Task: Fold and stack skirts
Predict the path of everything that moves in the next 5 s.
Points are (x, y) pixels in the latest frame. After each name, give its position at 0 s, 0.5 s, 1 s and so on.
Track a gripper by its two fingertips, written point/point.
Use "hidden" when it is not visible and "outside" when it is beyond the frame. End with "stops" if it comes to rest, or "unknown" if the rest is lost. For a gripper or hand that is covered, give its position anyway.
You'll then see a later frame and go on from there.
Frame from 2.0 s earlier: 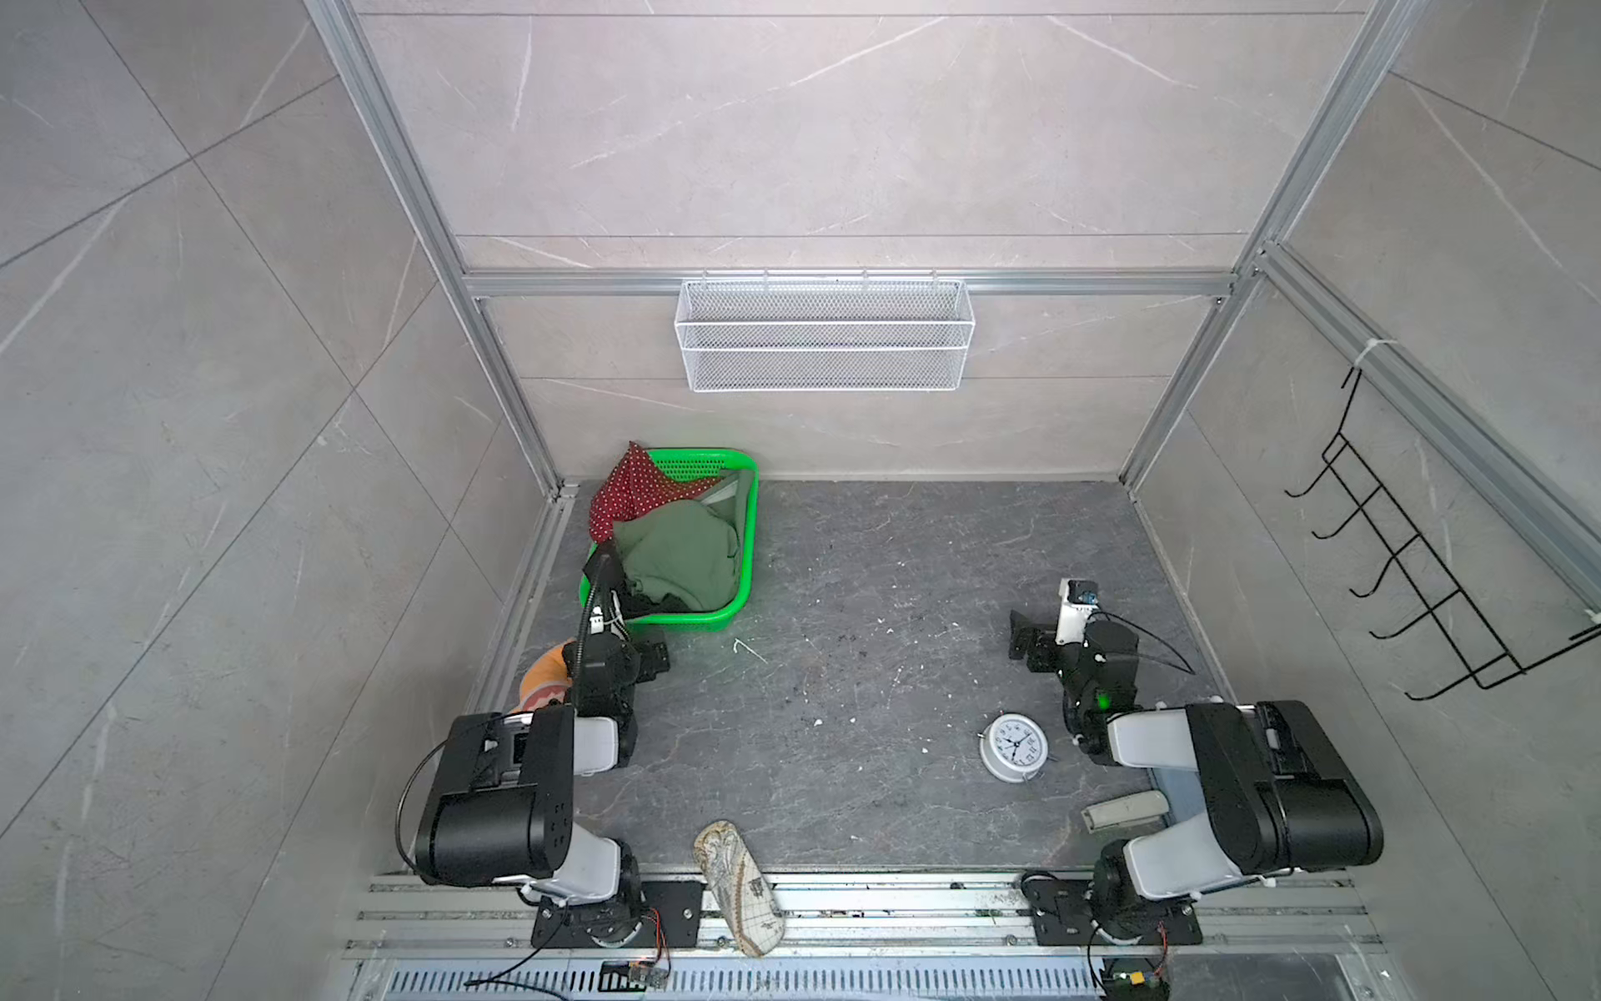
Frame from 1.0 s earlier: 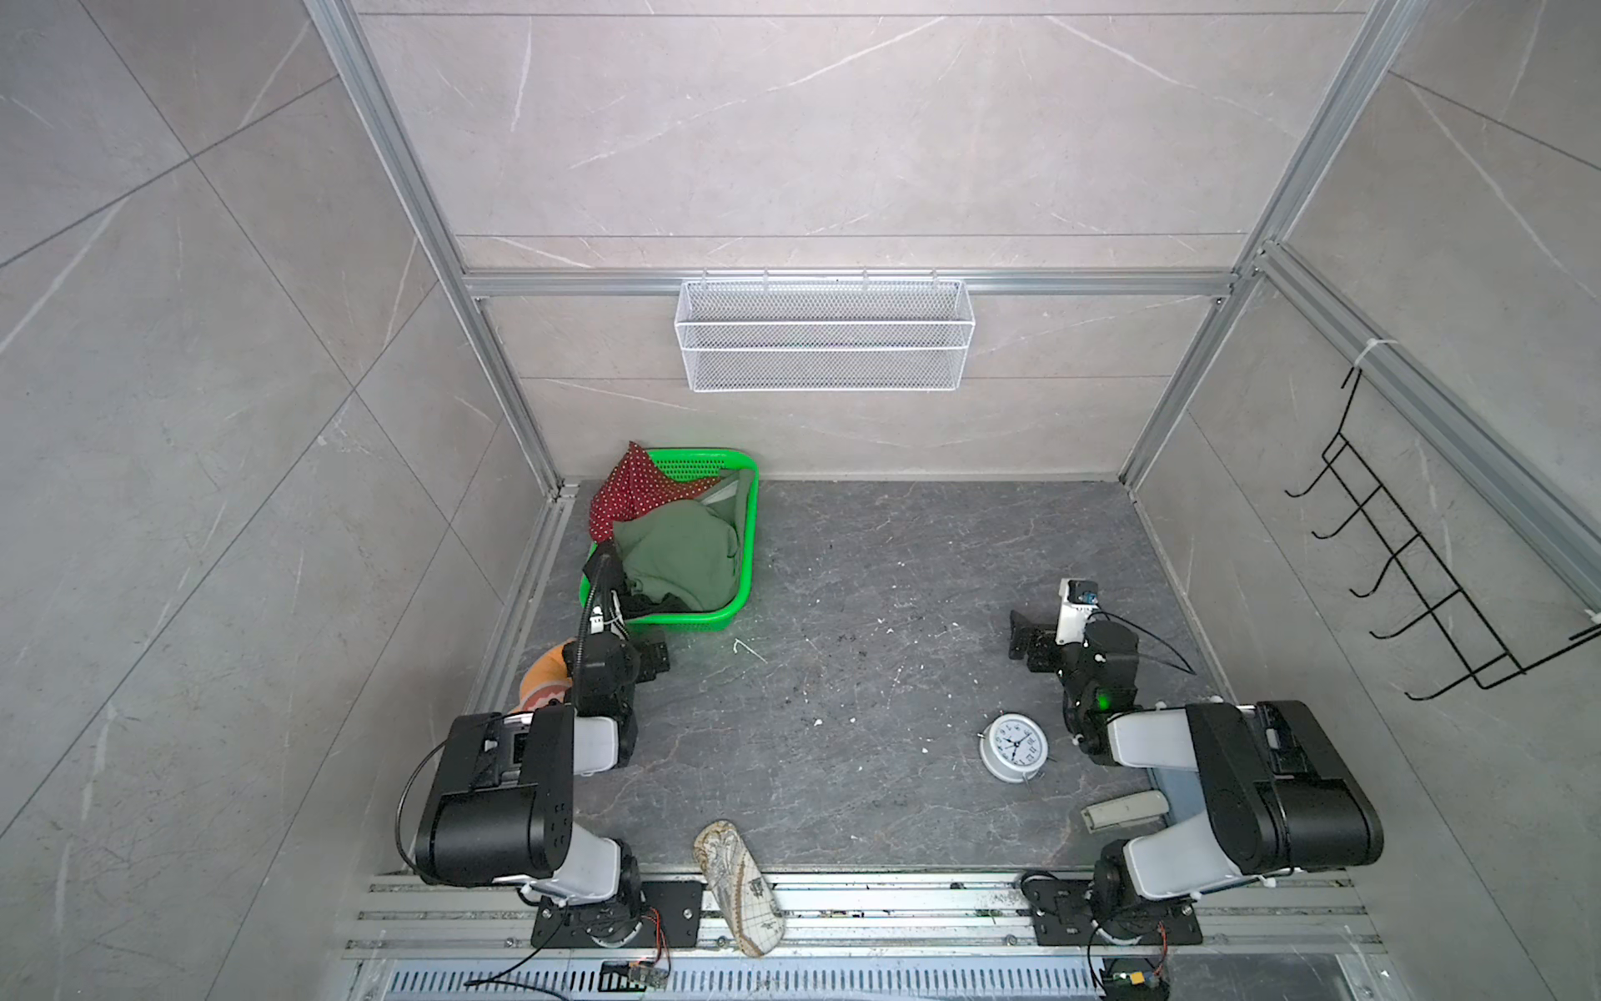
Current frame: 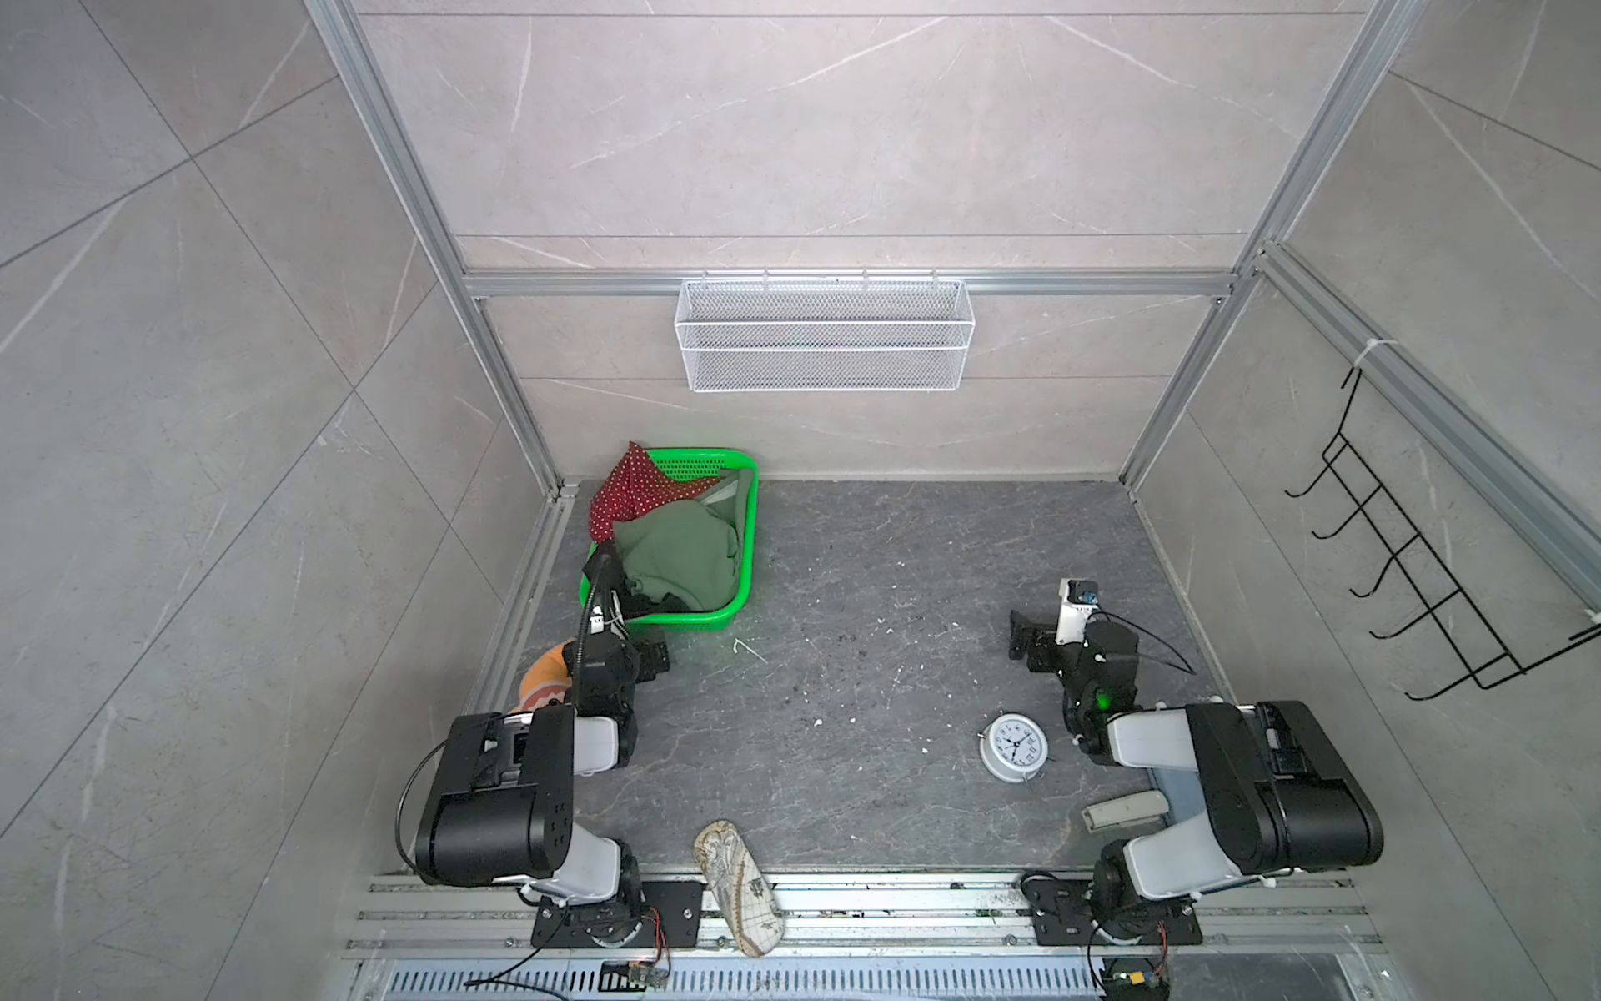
dark green skirt: (680, 548) (680, 545) (680, 543) (680, 543) (680, 543) (682, 541) (686, 535) (712, 527) (738, 531) (748, 541) (751, 548)
green plastic basket: (673, 538) (674, 535) (675, 533) (675, 533) (675, 533) (675, 533) (675, 533) (690, 539) (713, 548) stops
robot's left gripper: (592, 639)/(651, 627) (582, 610)/(646, 597) (584, 569)/(646, 547) (641, 576)/(693, 561) (637, 580)/(684, 567) (640, 585)/(676, 576) (663, 568)/(664, 568) (725, 503)/(726, 503) (747, 507)/(748, 507) (755, 524)/(756, 524) (761, 539)/(763, 539)
robot's right gripper: (1013, 614)/(1070, 616) (1030, 593)/(1092, 597) (1005, 567)/(1063, 575) (978, 587)/(1031, 593) (974, 592)/(1025, 597) (968, 593)/(1018, 597) (964, 596)/(1012, 599) (955, 600)/(1001, 604) (941, 596)/(985, 598) (834, 573)/(871, 561) (761, 563)/(793, 545)

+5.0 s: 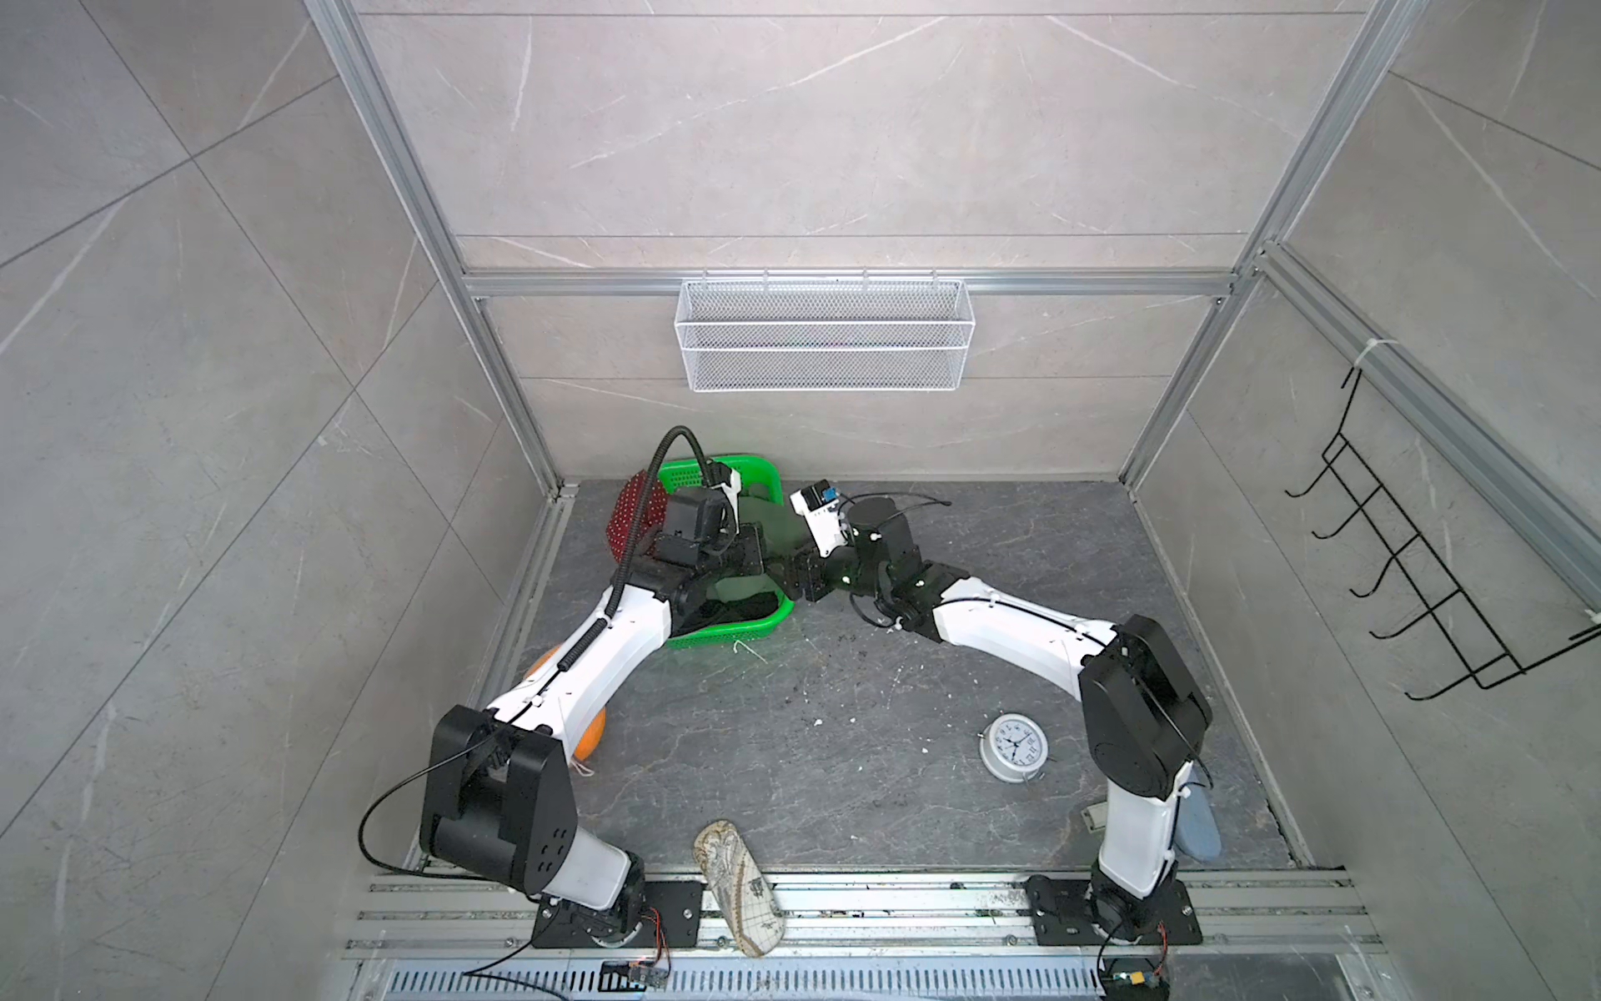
dark green skirt: (751, 548) (747, 548) (740, 541) (736, 517) (779, 509) (886, 540) (968, 564) (1011, 581) (1008, 585) (1004, 589) (996, 591)
red polka-dot skirt: (655, 518) (655, 520) (661, 526) (675, 540) (685, 547) (685, 545) (685, 543) (685, 543) (652, 537) (626, 533) (629, 536)
green plastic basket: (713, 548) (713, 548) (712, 548) (710, 548) (711, 548) (712, 548) (713, 548) (713, 548) (671, 545) (638, 543) (639, 543)
robot's left gripper: (761, 539)/(763, 539) (757, 540)/(769, 538) (681, 548)/(729, 536) (647, 569)/(697, 554) (659, 570)/(710, 559) (727, 546)/(777, 545) (800, 538)/(847, 542) (817, 548)/(863, 546) (781, 548)/(829, 543) (747, 559)/(799, 555) (829, 544)/(878, 566)
robot's right gripper: (761, 563)/(793, 545) (766, 552)/(768, 551) (773, 537)/(774, 537) (771, 480)/(772, 479) (841, 409)/(843, 409) (965, 393)/(968, 393) (1050, 439)/(1053, 439) (1053, 491)/(1055, 492) (1028, 498)/(1030, 498) (978, 512)/(980, 512) (972, 514)/(974, 514)

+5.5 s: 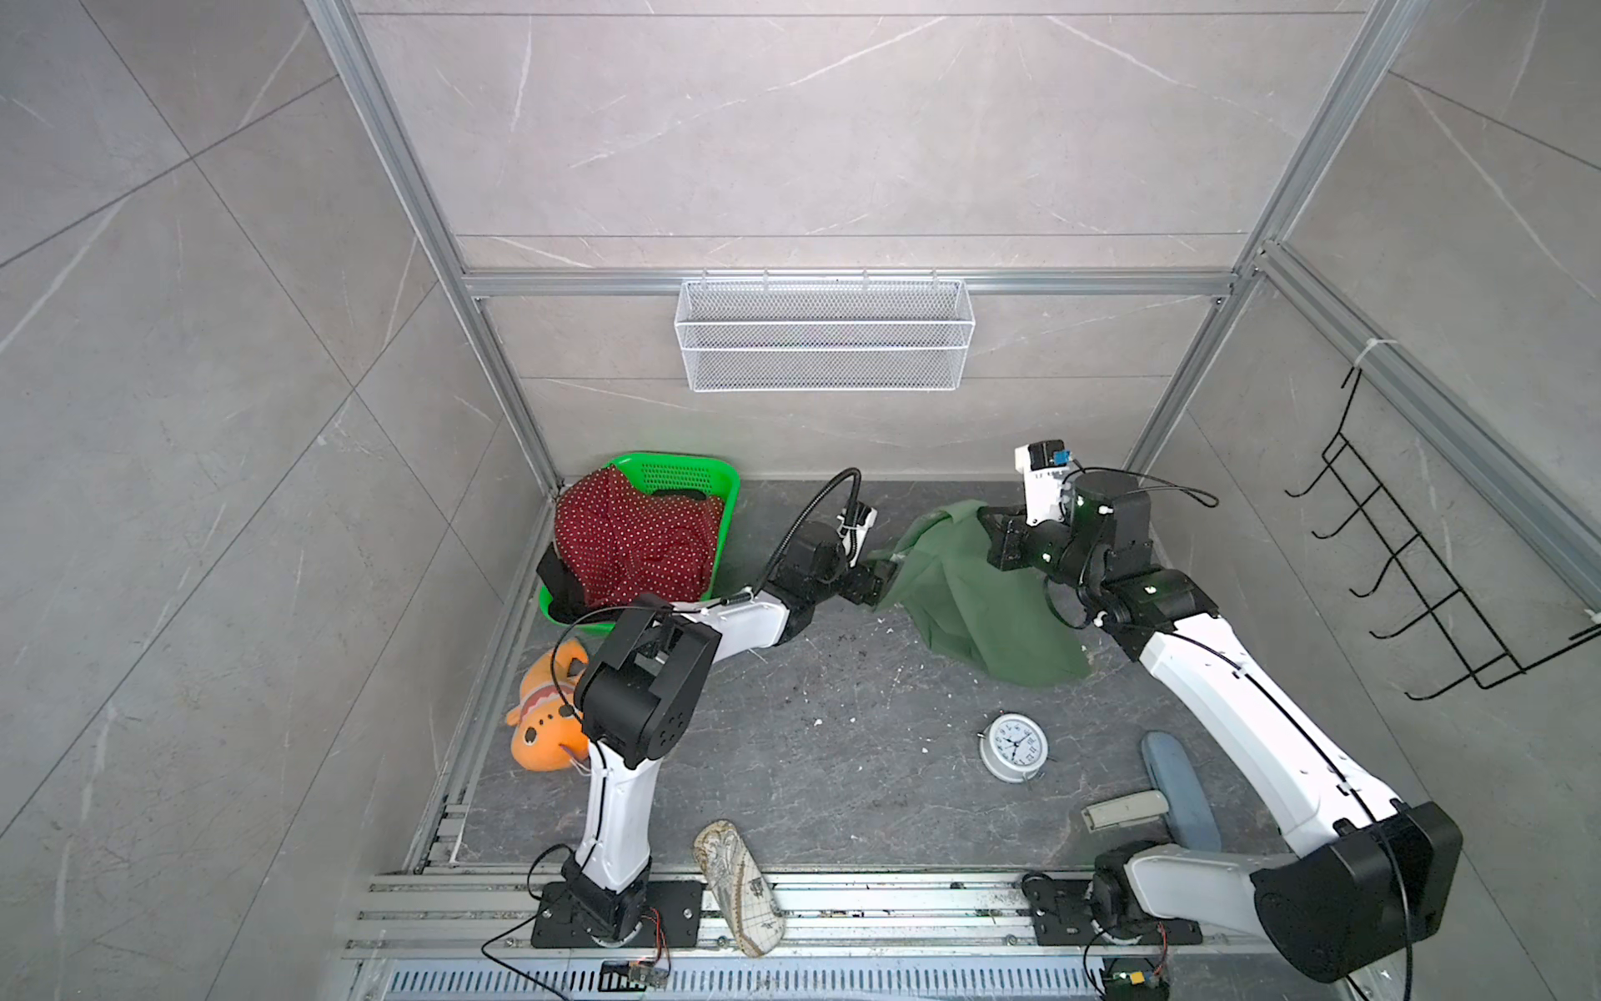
dark green skirt: (988, 593) (951, 589) (913, 586) (886, 596) (886, 598) (887, 602) (882, 599) (880, 598) (879, 598) (878, 598) (884, 583)
robot's left gripper: (855, 546)/(895, 567) (869, 548)/(870, 548) (805, 509)/(805, 509) (802, 548)/(802, 548) (810, 528)/(810, 528) (801, 539)/(801, 539) (772, 566)/(772, 566) (760, 571)/(760, 571) (763, 574)/(763, 574) (767, 578)/(768, 578) (767, 565)/(767, 565)
robot's right gripper: (979, 512)/(981, 512) (978, 515)/(980, 515) (970, 546)/(972, 546) (961, 586)/(964, 585) (963, 595)/(982, 596) (926, 660)/(946, 656) (870, 703)/(886, 696) (858, 712)/(875, 698) (859, 704)/(875, 689) (849, 688)/(853, 685) (880, 668)/(882, 667)

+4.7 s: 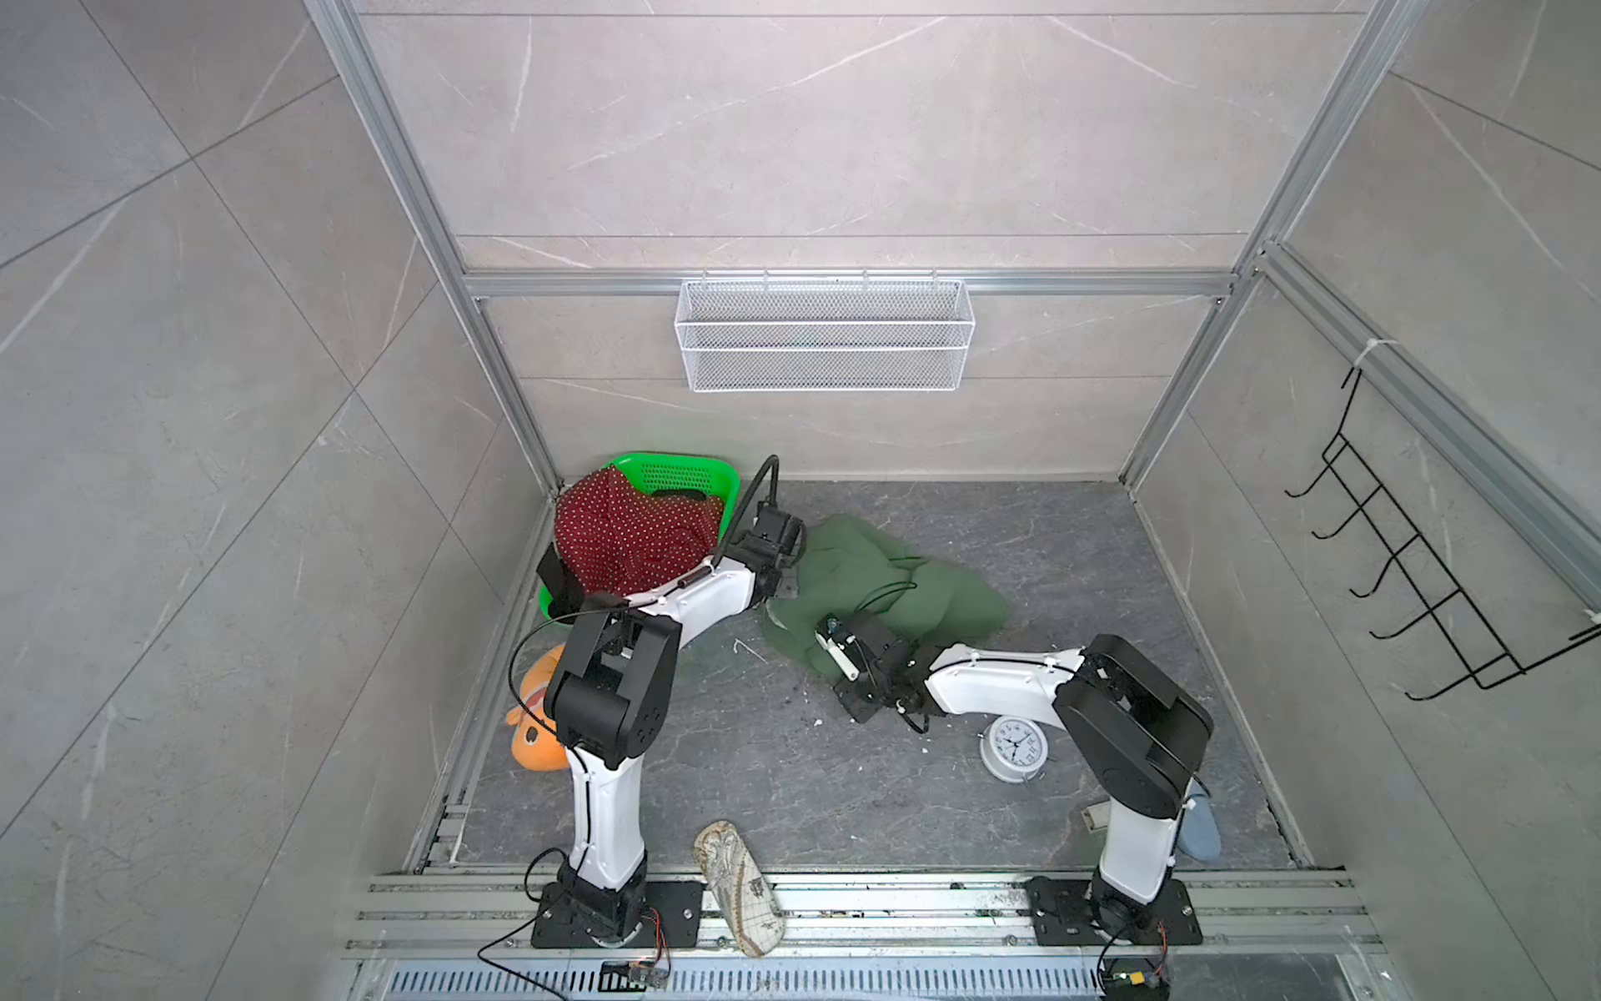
dark green skirt: (878, 598) (866, 570) (831, 556) (862, 559) (893, 519) (907, 513) (897, 578) (892, 605) (882, 629) stops
robot's left gripper: (768, 577)/(768, 577) (771, 517)/(771, 517) (758, 429)/(758, 429) (776, 388)/(776, 388) (827, 408)/(827, 408) (811, 411)/(811, 411) (801, 594)/(801, 594) (790, 643)/(791, 643) (761, 654)/(816, 659) (758, 619)/(814, 627) (754, 595)/(800, 597)
robot's right gripper: (850, 686)/(851, 685) (902, 623)/(903, 622) (950, 538)/(952, 537) (982, 498)/(985, 497) (1006, 450)/(1009, 450) (998, 449)/(1000, 449) (962, 629)/(963, 628) (937, 705)/(938, 704) (923, 745)/(942, 740) (945, 665)/(977, 665) (990, 629)/(1027, 640)

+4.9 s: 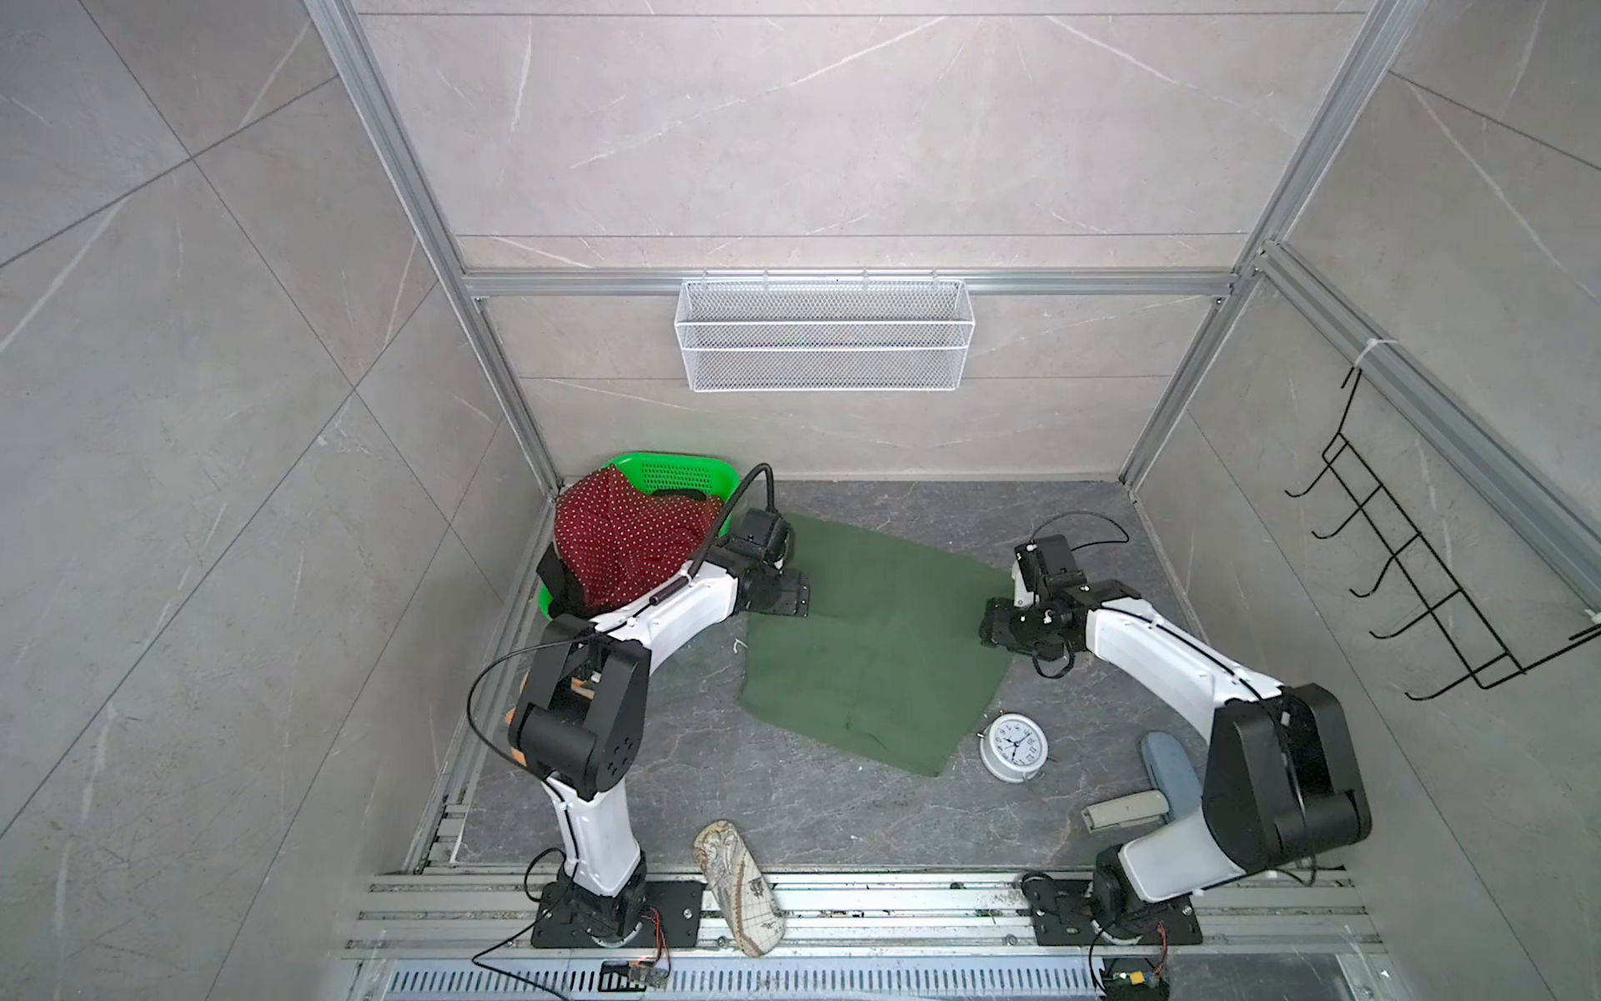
dark green skirt: (878, 638) (878, 638) (878, 638) (878, 638) (889, 632) (903, 624) stops
robot's left gripper: (757, 596)/(804, 599) (764, 549)/(806, 548) (764, 566)/(791, 566) (767, 585)/(774, 585) (779, 592)/(779, 592) (802, 610)/(802, 610) (794, 615)/(807, 614) (771, 585)/(811, 583) (746, 568)/(797, 559) stops
robot's right gripper: (982, 631)/(1019, 641) (1003, 624)/(1039, 638) (1012, 627)/(1040, 641) (1014, 622)/(1026, 628) (1008, 587)/(1010, 588) (988, 535)/(989, 536) (977, 541)/(1000, 546) (933, 596)/(959, 589) (866, 691)/(889, 669) (833, 738)/(855, 710) (834, 736)/(850, 716)

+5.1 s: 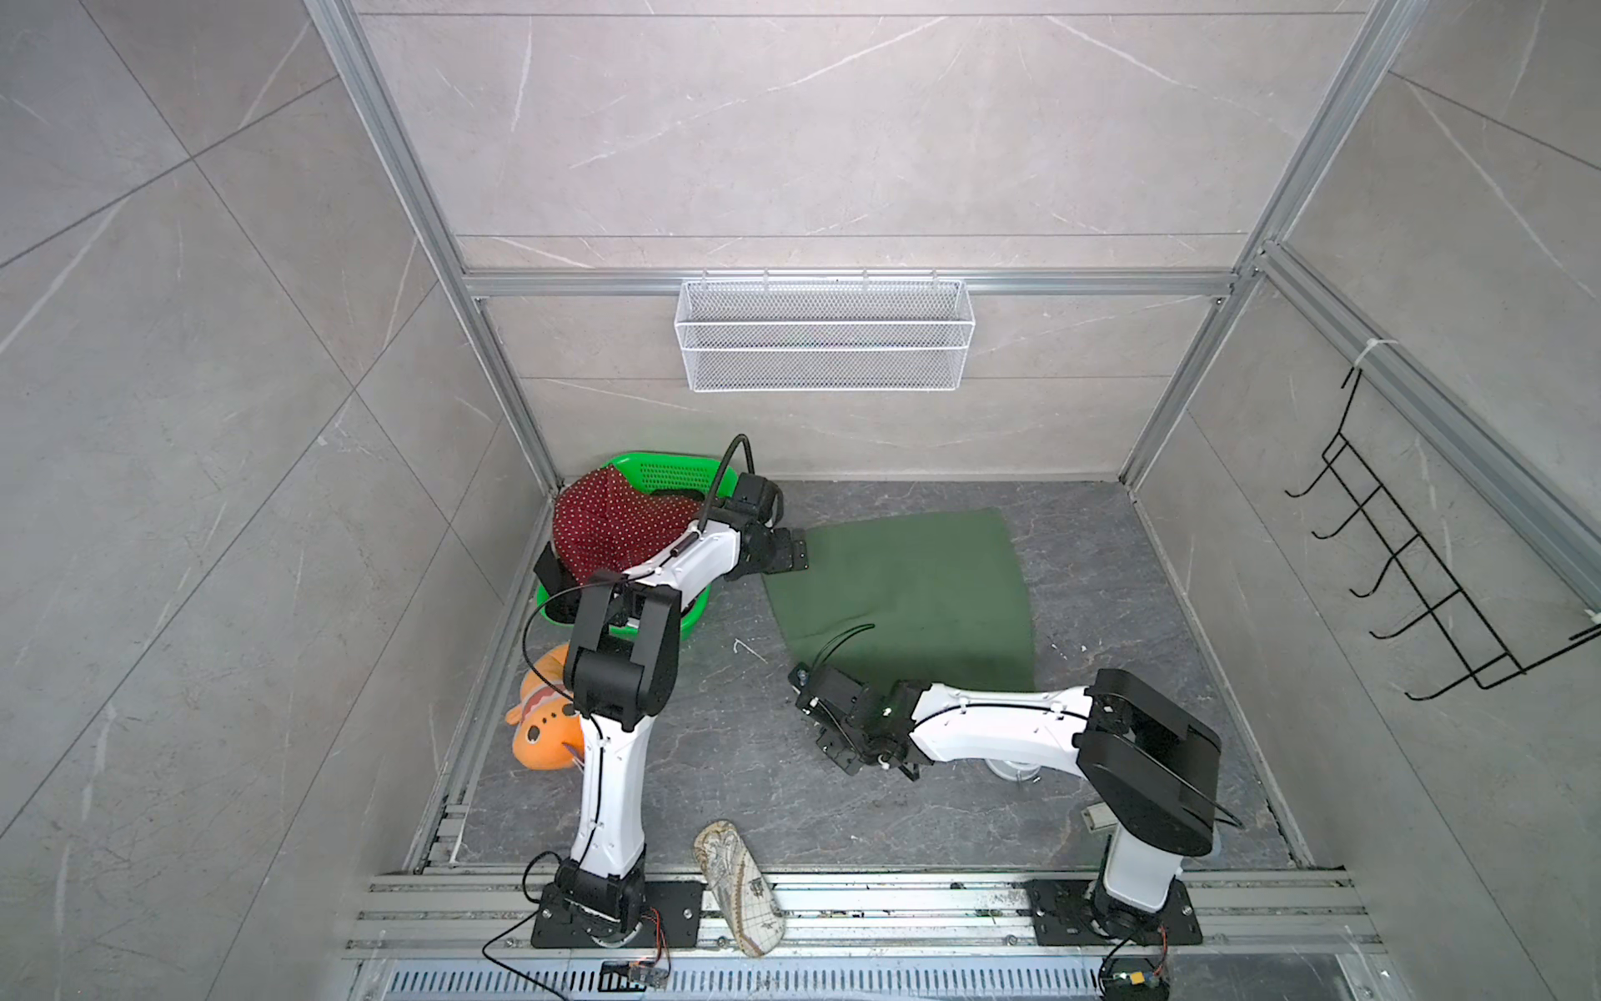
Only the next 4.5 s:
dark green skirt: (906, 618) (909, 619) (912, 620) (916, 621) (916, 621) (909, 620) (900, 618) (861, 626) (840, 624) (844, 619)
robot's left gripper: (752, 567)/(803, 558) (752, 567)/(803, 558) (751, 583)/(796, 573) (749, 586)/(786, 579) (764, 582)/(772, 580) (767, 578)/(768, 578) (767, 540)/(768, 540) (728, 553)/(728, 553) (709, 546)/(709, 546) (751, 513)/(752, 513)
robot's right gripper: (836, 733)/(848, 719) (863, 745)/(865, 744) (882, 753)/(884, 752) (886, 756)/(887, 754) (885, 755)/(887, 754) (886, 754)/(888, 753) (885, 746)/(887, 745) (853, 769)/(855, 767) (850, 754)/(851, 752) (912, 692)/(914, 691)

